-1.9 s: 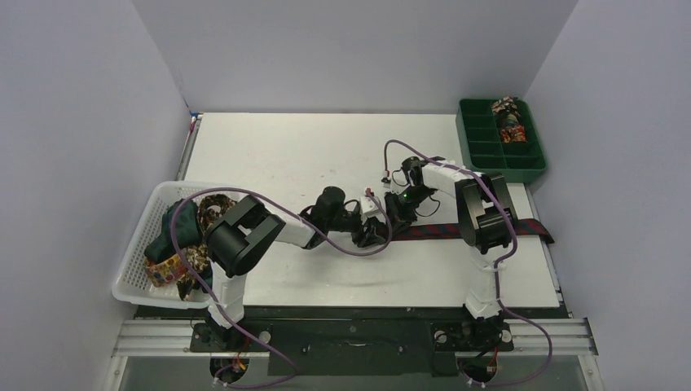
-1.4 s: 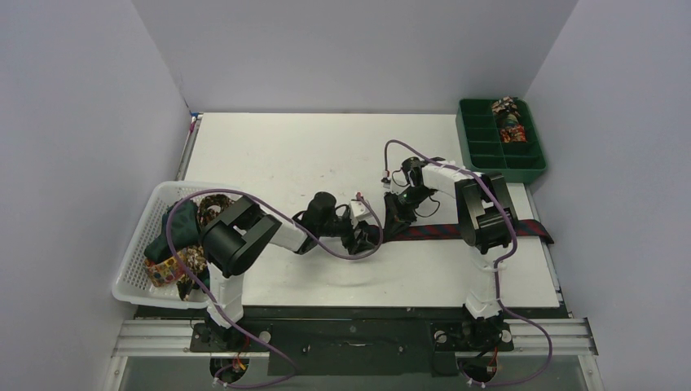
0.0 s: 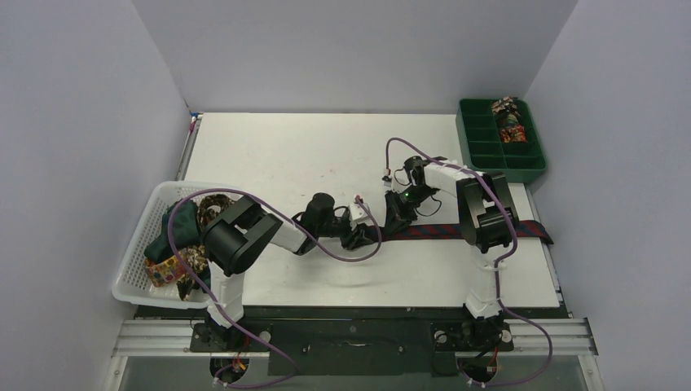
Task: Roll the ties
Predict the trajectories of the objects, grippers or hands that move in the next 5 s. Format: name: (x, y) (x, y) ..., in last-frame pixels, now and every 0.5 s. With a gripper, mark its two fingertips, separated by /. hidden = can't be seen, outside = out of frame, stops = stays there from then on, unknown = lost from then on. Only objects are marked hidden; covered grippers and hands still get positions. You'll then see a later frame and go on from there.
robot's left gripper: (372, 234)/(374, 241) (383, 231)/(385, 236) (385, 231)/(386, 236) (382, 235)/(383, 238) (382, 234)/(382, 238) (379, 236)/(380, 239) (379, 234)/(379, 242) (372, 231)/(374, 247) (370, 222)/(376, 246) (385, 212)/(391, 238) (388, 232)/(389, 240)
robot's right gripper: (385, 236)/(385, 236) (386, 236)/(386, 236) (387, 235)/(387, 235) (391, 225)/(398, 226) (395, 229)/(396, 229) (396, 231)/(400, 232) (396, 232)/(396, 232) stops

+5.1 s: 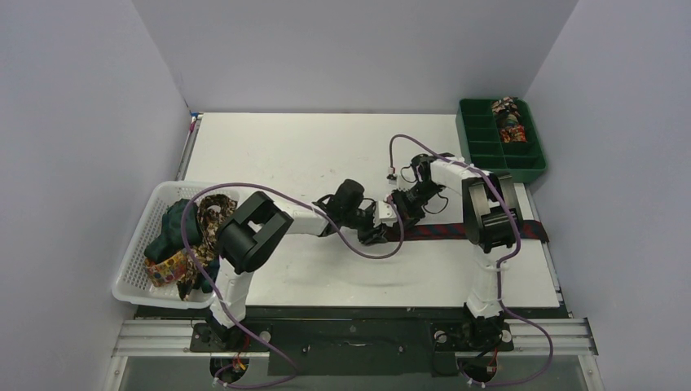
robot's left gripper: (387, 232)/(388, 242) (361, 231)/(365, 250) (371, 225)/(373, 234) (392, 228)/(393, 235) (390, 233)/(390, 238) (389, 235)/(390, 239) (387, 230)/(388, 242) (378, 221)/(383, 243) (389, 232)/(390, 236) (372, 229)/(376, 246) (389, 220)/(391, 228)
robot's right gripper: (393, 235)/(393, 235) (393, 236)/(393, 236) (393, 236)/(393, 236) (393, 236)/(393, 236) (395, 235)/(398, 235) (396, 226)/(405, 229) (401, 233)/(401, 233) (404, 233)/(404, 233) (402, 235)/(402, 235) (396, 238)/(396, 238) (396, 238)/(396, 238)

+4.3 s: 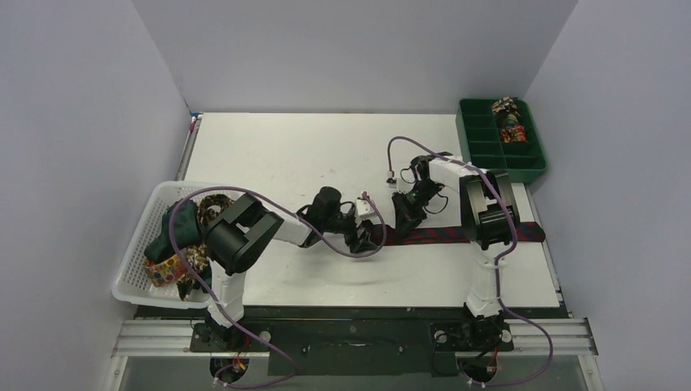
robot's left gripper: (375, 229)/(378, 247) (383, 222)/(385, 231) (395, 227)/(396, 235) (394, 231)/(395, 236) (395, 231)/(396, 235) (390, 228)/(392, 242) (390, 217)/(395, 241) (399, 226)/(403, 245) (395, 237)/(395, 242) (384, 229)/(386, 245) (396, 228)/(397, 233)

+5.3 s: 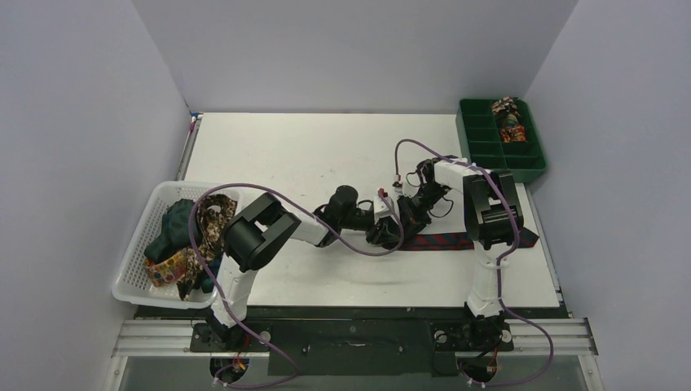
robot's left gripper: (400, 232)/(401, 238) (398, 235)/(399, 240) (400, 236)/(400, 240) (399, 235)/(400, 242) (394, 224)/(397, 249) (401, 232)/(403, 246) (400, 238)/(400, 244) (387, 231)/(390, 253) (391, 231)/(395, 249) (403, 237)/(405, 251) (385, 236)/(388, 250)
robot's right gripper: (399, 242)/(399, 242) (404, 239)/(408, 239) (404, 233)/(414, 235) (407, 235)/(407, 235) (410, 238)/(410, 238) (407, 239)/(407, 239) (404, 238)/(409, 239) (406, 243)/(406, 243) stops

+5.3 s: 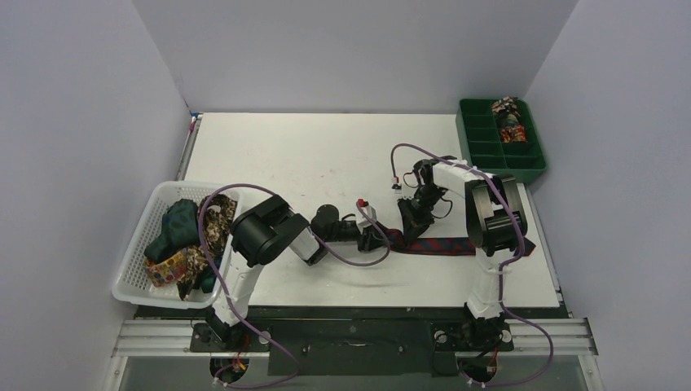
red and navy striped tie: (455, 246) (460, 246) (464, 247) (469, 249) (470, 249) (468, 249) (468, 247) (466, 244) (464, 244) (458, 243) (454, 242)
robot's left gripper: (393, 236)/(394, 241) (406, 236)/(407, 243) (406, 240)/(406, 246) (409, 240)/(409, 246) (410, 240)/(409, 246) (396, 231)/(398, 254) (400, 225)/(401, 252) (409, 242)/(409, 250) (406, 244)/(406, 250) (397, 237)/(397, 258) (395, 229)/(399, 252)
robot's right gripper: (405, 245)/(405, 245) (406, 245)/(406, 245) (406, 245)/(406, 245) (420, 241)/(426, 241) (413, 240)/(420, 242) (420, 253)/(420, 253) (415, 252)/(415, 252) (412, 248)/(413, 248) (410, 243)/(413, 244) (414, 247)/(414, 247) (414, 248)/(414, 248)

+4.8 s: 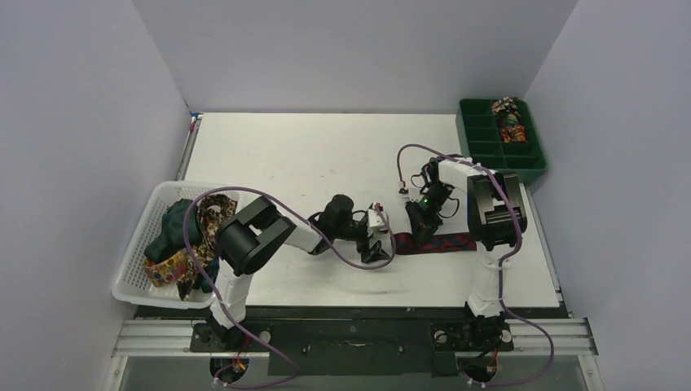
red and navy striped tie: (453, 242) (454, 242) (455, 243) (453, 241) (450, 241) (450, 243) (448, 247) (447, 246) (445, 244) (437, 237) (432, 229)
robot's left gripper: (389, 234)/(391, 257) (403, 235)/(407, 257) (410, 243)/(411, 247) (399, 240)/(400, 246) (399, 240)/(400, 245) (398, 240)/(399, 246) (395, 237)/(396, 248) (391, 232)/(394, 254) (402, 235)/(406, 253) (390, 236)/(392, 241) (382, 232)/(384, 237)
robot's right gripper: (414, 248)/(414, 248) (413, 248)/(413, 248) (411, 248)/(412, 248) (400, 233)/(406, 235) (393, 236)/(399, 237) (397, 237)/(398, 237) (406, 240)/(406, 240) (411, 244)/(411, 244) (410, 244)/(410, 244) (395, 236)/(395, 236) (389, 218)/(398, 221)

